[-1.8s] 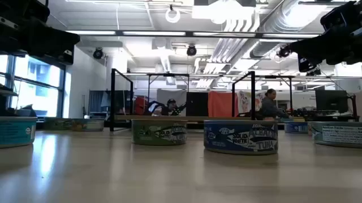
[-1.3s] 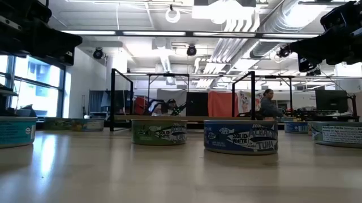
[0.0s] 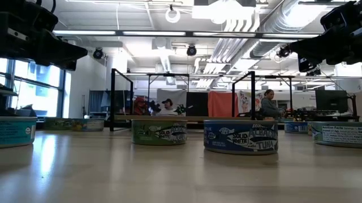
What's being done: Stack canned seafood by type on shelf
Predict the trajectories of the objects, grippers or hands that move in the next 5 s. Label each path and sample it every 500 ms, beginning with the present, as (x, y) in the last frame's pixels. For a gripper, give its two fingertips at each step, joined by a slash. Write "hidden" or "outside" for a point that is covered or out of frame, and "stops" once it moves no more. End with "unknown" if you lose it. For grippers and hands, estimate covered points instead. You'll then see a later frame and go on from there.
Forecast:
green tuna can: (159, 133) (159, 133) (159, 133) (159, 133) (159, 133) (161, 132) (168, 130) (175, 126) (178, 118) (184, 124) (189, 129)
blue albacore tuna can: (241, 137) (241, 137) (241, 137) (241, 137) (241, 137) (243, 136) (247, 135) stops
robot's left gripper: (86, 54)/(86, 54) (84, 45)/(84, 45) (88, 56)/(88, 56) (109, 58)/(109, 58) (126, 73)/(126, 73) (132, 80)/(132, 80) (121, 83)/(121, 83) (107, 89)/(107, 89) (105, 90)/(105, 90) (102, 86)/(102, 86) (104, 85)/(104, 85)
robot's right gripper: (290, 48)/(290, 49) outside (238, 5)/(238, 5) (179, 29)/(179, 34) (152, 106)/(152, 101) (157, 130)/(156, 124) (166, 128)/(166, 128) (174, 113)/(174, 113) (176, 104)/(176, 104) (180, 86)/(180, 86) (189, 76)/(189, 76)

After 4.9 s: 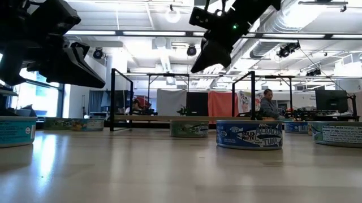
green tuna can: (189, 129) (189, 129) (189, 129) (191, 129) (193, 129) (185, 124) (176, 120) (173, 120) (174, 117) stops
robot's left gripper: (104, 85)/(104, 85) (108, 85)/(108, 85) (109, 84)/(109, 84) (111, 80)/(111, 80) (111, 77)/(111, 77) (112, 77)/(112, 77) (125, 80)/(122, 84) (157, 100)/(150, 120) (168, 110)/(166, 120) (170, 112)/(168, 120) (171, 106)/(170, 115)
robot's right gripper: (192, 72)/(192, 72) (177, 113)/(175, 109) (186, 131)/(186, 125) (194, 137)/(194, 137) (192, 124)/(192, 124) (184, 113)/(184, 113) (172, 105)/(172, 105) (169, 104)/(169, 104) (169, 95)/(169, 95) (185, 102)/(184, 92) (181, 115)/(180, 109)

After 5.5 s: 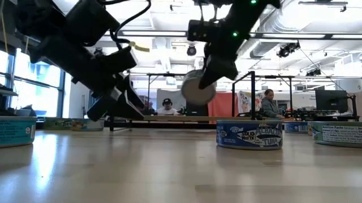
green tuna can: (199, 87) (210, 103) (212, 108) (214, 111) (216, 111) (220, 112) (224, 112) stops
robot's left gripper: (142, 106)/(141, 118) (141, 106)/(141, 116) (141, 106)/(140, 117) (138, 105)/(136, 117) (137, 106)/(135, 118) (137, 106)/(135, 118) (122, 106)/(122, 118) (122, 102)/(122, 113) (142, 94)/(140, 101) (156, 87)/(157, 91) (160, 71)/(160, 72)
robot's right gripper: (201, 85)/(201, 81) (210, 106)/(211, 101) (215, 107)/(216, 97) (203, 98)/(206, 97) (214, 108)/(214, 108) (217, 106)/(217, 106) (183, 88)/(183, 88) (247, 69)/(247, 69) (329, 50)/(332, 51) (333, 122)/(333, 123) (266, 101)/(270, 101)

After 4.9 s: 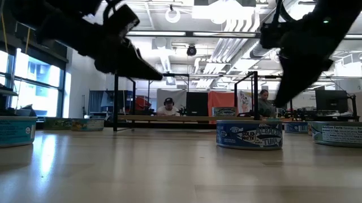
teal seafood can: (6, 132) (6, 132) (6, 132) (19, 131) (75, 128) (88, 128) (96, 128) (118, 121) (117, 125) (117, 128) (128, 129)
robot's left gripper: (161, 75)/(161, 78) (109, 77)/(112, 74) (46, 76)/(33, 65) (35, 120)/(30, 119) (85, 93)/(90, 92) (77, 114)/(69, 123) (90, 125)/(90, 126) (121, 107)/(121, 107) (127, 102)/(127, 102) (126, 90)/(126, 90) (92, 101)/(87, 103)
robot's right gripper: (274, 105)/(277, 105) (231, 77)/(234, 85) (203, 62)/(201, 73) (171, 117)/(173, 116) (170, 119)/(174, 119) (169, 105)/(170, 105) (183, 86)/(178, 80) (160, 112)/(156, 100) (138, 128)/(133, 112) (128, 131)/(129, 118) (168, 106)/(170, 100)

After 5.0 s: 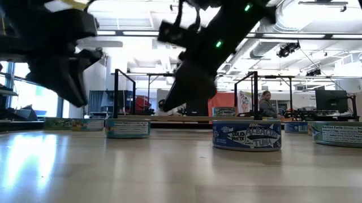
blue albacore tuna can: (247, 135) (247, 135) (247, 135) (247, 135) (242, 116) (243, 133) (237, 138) stops
teal seafood can: (128, 129) (129, 129) (140, 129) (146, 120) (150, 115) (161, 101) (184, 84) (184, 106) (185, 110) stops
robot's left gripper: (88, 103)/(84, 105) (113, 108)/(95, 117) (121, 126)/(119, 127) (141, 105)/(141, 105) (148, 98)/(148, 98) (138, 75)/(138, 75) (105, 78)/(105, 78) (105, 82)/(105, 82) stops
robot's right gripper: (166, 107)/(168, 101) (195, 114)/(191, 108) (168, 97)/(170, 93) (167, 111)/(164, 97) (151, 121)/(151, 106) (166, 111)/(165, 104) (185, 82)/(185, 78) (183, 107)/(183, 101) (181, 97)/(182, 94) (184, 110)/(184, 110) (183, 105)/(183, 105)

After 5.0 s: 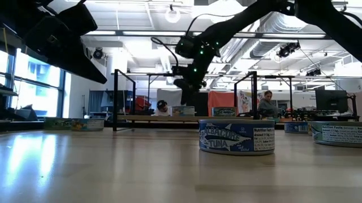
robot's left gripper: (105, 82)/(105, 82) (102, 80)/(102, 80) (100, 77)/(100, 77) (103, 73)/(103, 73) (105, 72)/(105, 72) (105, 72)/(105, 72) (96, 71)/(96, 71) (89, 29)/(89, 29) (122, 20)/(122, 20) (197, 46)/(197, 45) (218, 73)/(206, 78)
robot's right gripper: (182, 104)/(182, 104) (208, 93)/(208, 93) (221, 109)/(221, 109) (210, 98)/(210, 98) (180, 109)/(180, 109) (180, 104)/(180, 104) (139, 94)/(139, 94) (154, 84)/(154, 84) (316, 40)/(316, 40) (345, 105)/(345, 105) (336, 158)/(336, 158)

